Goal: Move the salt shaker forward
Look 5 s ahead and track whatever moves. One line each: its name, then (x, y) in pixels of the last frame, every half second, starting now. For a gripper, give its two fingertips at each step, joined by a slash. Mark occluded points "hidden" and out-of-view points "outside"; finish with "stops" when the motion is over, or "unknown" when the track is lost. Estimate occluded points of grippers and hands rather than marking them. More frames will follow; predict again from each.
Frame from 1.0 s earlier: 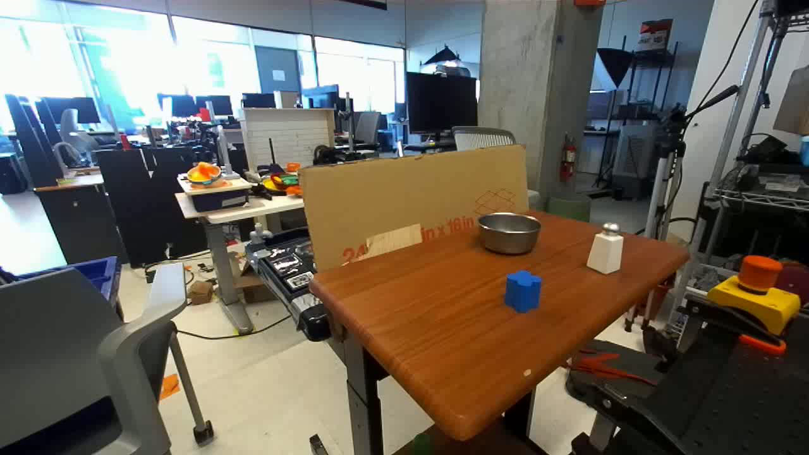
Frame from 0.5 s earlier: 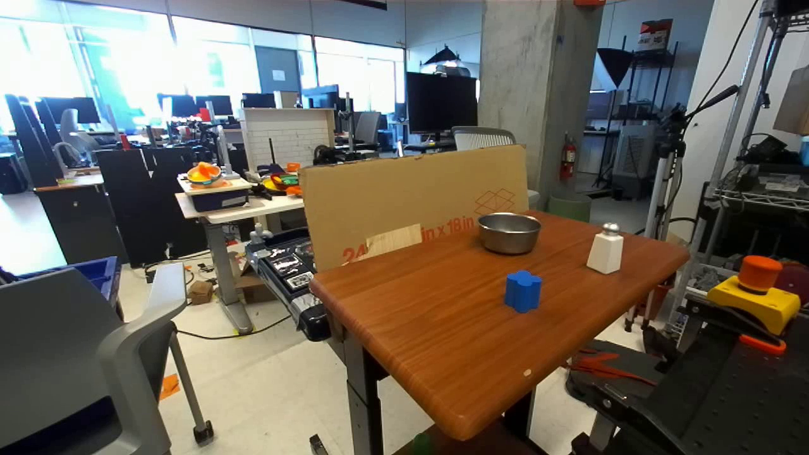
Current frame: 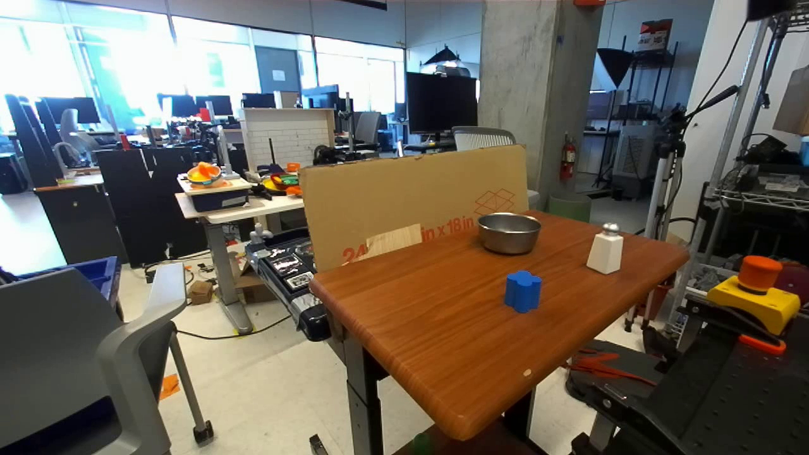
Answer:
white salt shaker: (605, 250) (605, 250) (605, 250) (605, 250) (605, 250) (607, 250) (599, 235) (577, 177) (562, 169) (560, 193) (561, 206)
gripper: outside/(776, 15) (712, 97)/(651, 96) (666, 169)/(615, 172) (638, 195)/(595, 206) (630, 216)/(592, 233) (620, 238)/(598, 250) (606, 229)/(592, 235) (585, 174)/(569, 175) (570, 164)/(555, 163) (568, 192)/(553, 192) (571, 206)/(552, 206)

